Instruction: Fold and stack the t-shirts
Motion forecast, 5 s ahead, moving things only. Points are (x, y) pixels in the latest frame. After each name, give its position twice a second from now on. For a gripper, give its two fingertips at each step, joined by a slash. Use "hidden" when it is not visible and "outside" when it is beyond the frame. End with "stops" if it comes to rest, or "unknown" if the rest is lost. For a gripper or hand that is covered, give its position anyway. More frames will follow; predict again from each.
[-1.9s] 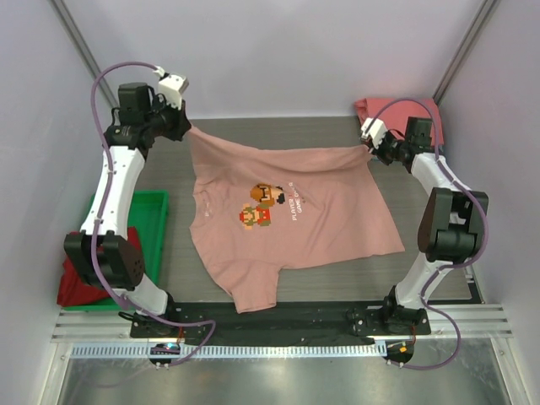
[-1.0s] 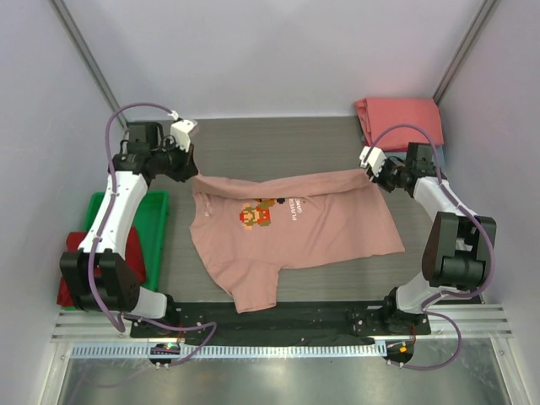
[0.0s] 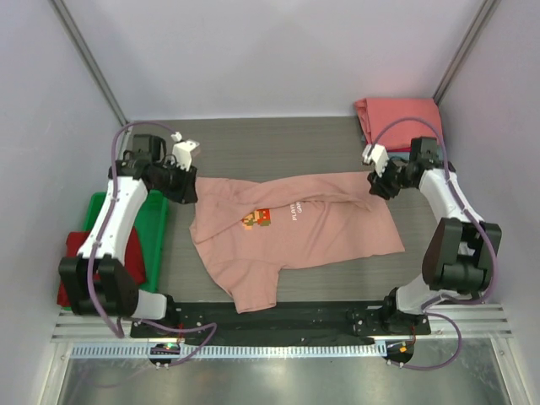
robot's left gripper: (192, 197)/(197, 200) (190, 177)/(198, 177) (190, 170)/(198, 170) (195, 173)/(203, 173) (197, 173)/(205, 174) (197, 173)/(205, 174) (197, 174)/(205, 175) (204, 174)/(212, 176) stops
robot's right gripper: (370, 192)/(374, 185) (367, 163)/(371, 159) (369, 173)/(374, 168) (369, 176)/(372, 174) (371, 176)/(373, 174) (370, 174)/(371, 173) (368, 177)/(370, 175) (368, 176)/(368, 176) (370, 171)/(373, 169) (369, 174)/(372, 172) (368, 174)/(369, 174)

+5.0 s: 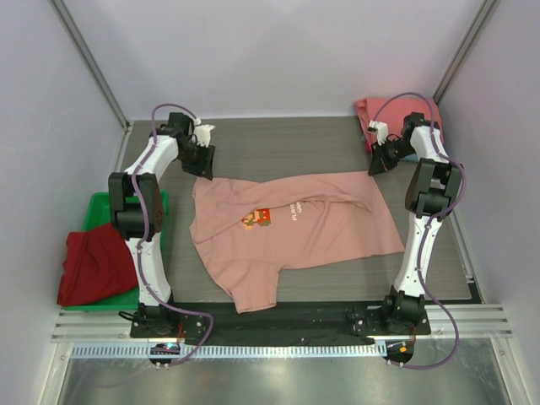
robot's left gripper: (204, 176)/(212, 178) (204, 176)/(212, 179) (204, 177)/(212, 179) (204, 178)/(213, 180) (205, 178)/(213, 180) (206, 178)/(214, 180) (200, 178)/(210, 181) (195, 180)/(205, 182) (194, 181)/(204, 183) stops

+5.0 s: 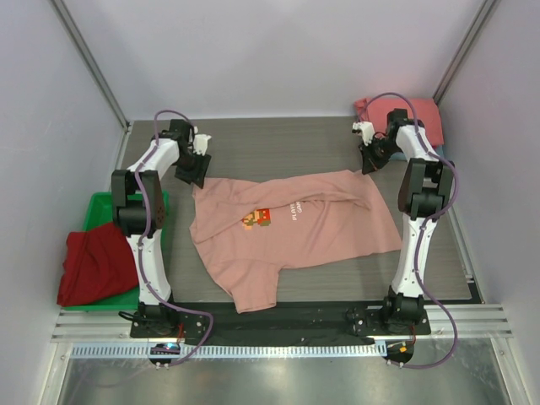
pink t-shirt with pixel print: (287, 230) (288, 229) (288, 229) (288, 227) (278, 173) (266, 151) (270, 164) (276, 206) (281, 227) (282, 205) (282, 206)
robot's left gripper: (192, 184)/(203, 187) (191, 184)/(204, 187) (195, 184)/(204, 186) (200, 184)/(200, 184) (186, 126)/(186, 126) (163, 105)/(163, 105) (118, 95)/(118, 95) (157, 130)/(157, 130) (194, 182)/(194, 182) (195, 157)/(195, 157) (184, 133)/(191, 134)
robot's right gripper: (364, 173)/(364, 173) (369, 171)/(369, 171) (369, 171)/(369, 171) (371, 171)/(371, 171) (385, 129)/(385, 129) (398, 120)/(398, 120) (432, 124)/(432, 124) (408, 149)/(408, 149) (372, 181)/(372, 181) (372, 164)/(373, 163) (382, 149)/(391, 144)

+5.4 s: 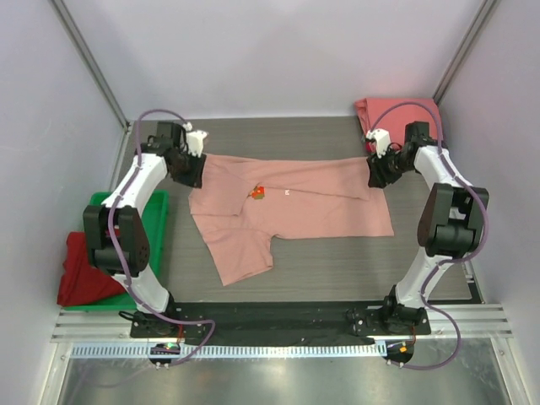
robot's left gripper: (194, 183)/(201, 185) (195, 207)/(204, 210) (194, 208)/(203, 210) (213, 220)/(220, 228) (215, 270)/(217, 282) (227, 268)/(229, 279) (223, 274)/(226, 285) (224, 276)/(225, 281) (223, 276)/(223, 276) stops
robot's right gripper: (369, 185)/(376, 179) (366, 196)/(371, 190) (363, 197)/(369, 191) (370, 199)/(376, 190) (371, 203)/(376, 194) (371, 206)/(376, 197) (371, 206)/(377, 197) (372, 205)/(378, 196) (384, 221)/(386, 213) (385, 228)/(386, 219) (387, 233)/(387, 224)

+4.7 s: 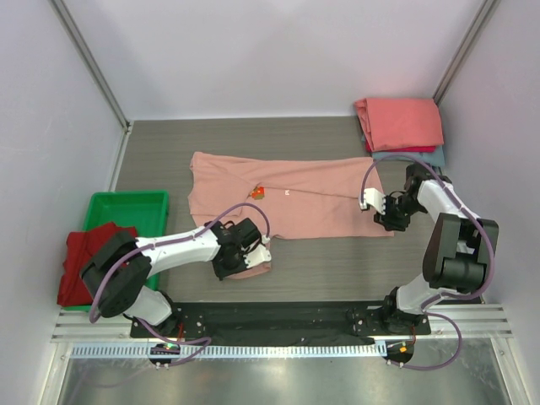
pink t-shirt with pixel print: (282, 205) (282, 205) (282, 204) (282, 204) (283, 201) (284, 195) (285, 187) stops
robot's left gripper: (222, 274)/(222, 274) (221, 273)/(221, 273) (219, 270)/(219, 270) (205, 255)/(205, 255) (211, 228)/(211, 228) (220, 190)/(220, 190) (224, 166)/(224, 166) (220, 160)/(220, 160) (221, 146)/(225, 150) (206, 177)/(211, 181) (209, 204)/(213, 207)
robot's right gripper: (386, 230)/(387, 221) (388, 236)/(388, 227) (388, 237)/(388, 230) (391, 231)/(391, 230) (390, 228)/(391, 227) (389, 207)/(389, 207) (387, 189)/(388, 189) (383, 179)/(384, 179) (376, 171)/(380, 168) (380, 184)/(387, 178) (374, 197)/(379, 192)

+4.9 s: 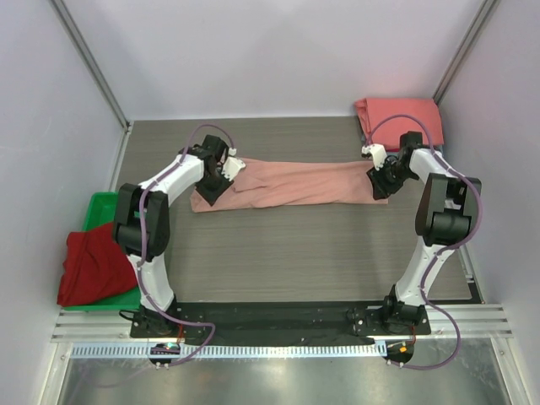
pink t-shirt with pixel print: (285, 183) (285, 184) (286, 195) (286, 202) stops
robot's left gripper: (209, 201)/(213, 205) (205, 205)/(208, 208) (199, 217)/(203, 220) (195, 211)/(199, 214) (207, 216)/(207, 216) (205, 221)/(205, 221) (202, 225)/(203, 225) stops
robot's right gripper: (374, 198)/(380, 194) (373, 198)/(378, 194) (379, 214)/(384, 209) (385, 190)/(390, 182) (310, 171)/(312, 161) (263, 195)/(263, 185) (241, 197)/(241, 188) (234, 209)/(233, 200) (236, 212)/(236, 205) (241, 203)/(241, 202) (256, 178)/(256, 176)

